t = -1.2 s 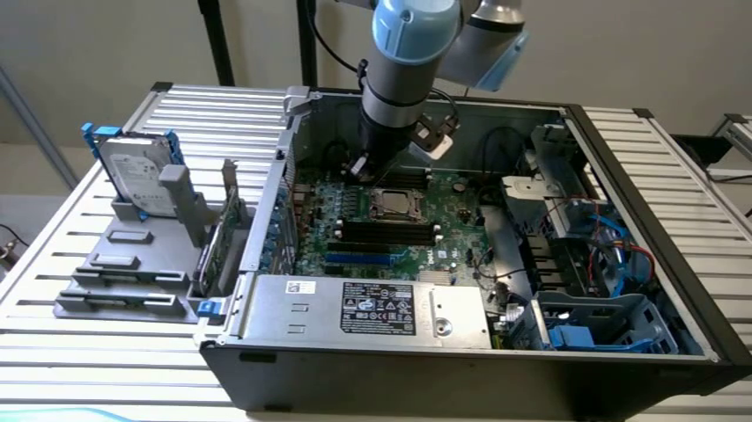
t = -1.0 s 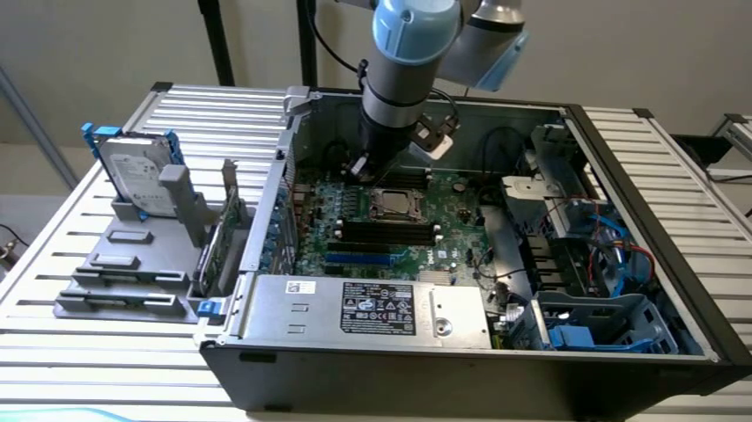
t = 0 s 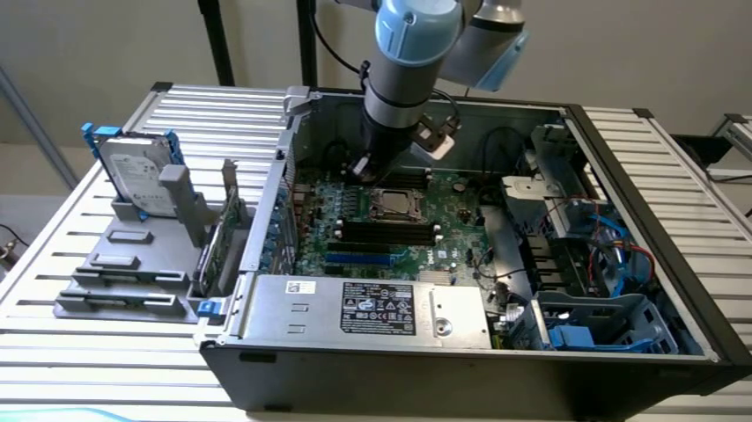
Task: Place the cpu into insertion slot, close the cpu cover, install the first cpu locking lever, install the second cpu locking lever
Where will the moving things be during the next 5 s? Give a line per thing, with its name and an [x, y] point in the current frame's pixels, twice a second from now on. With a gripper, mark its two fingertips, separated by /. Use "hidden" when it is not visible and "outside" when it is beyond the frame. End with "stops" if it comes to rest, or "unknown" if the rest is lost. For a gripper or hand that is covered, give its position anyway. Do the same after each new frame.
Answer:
gripper: [373, 181]/[374, 181] [376, 182]/[376, 181] [379, 182]/[379, 182] [382, 183]/[383, 183] [383, 182]/[384, 181] [379, 178]/[380, 178] [369, 178]/[370, 177] [360, 177]/[361, 177] stops

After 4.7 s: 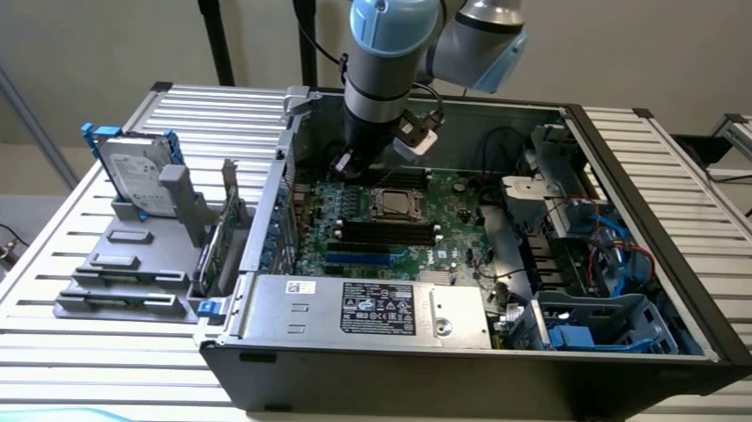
gripper: [359, 178]/[359, 178] [359, 178]/[359, 178] [362, 179]/[362, 178] [366, 179]/[367, 179] [369, 180]/[370, 180] [374, 181]/[374, 180] [376, 181]/[377, 181] [380, 182]/[381, 182] [384, 184]/[384, 183] stops

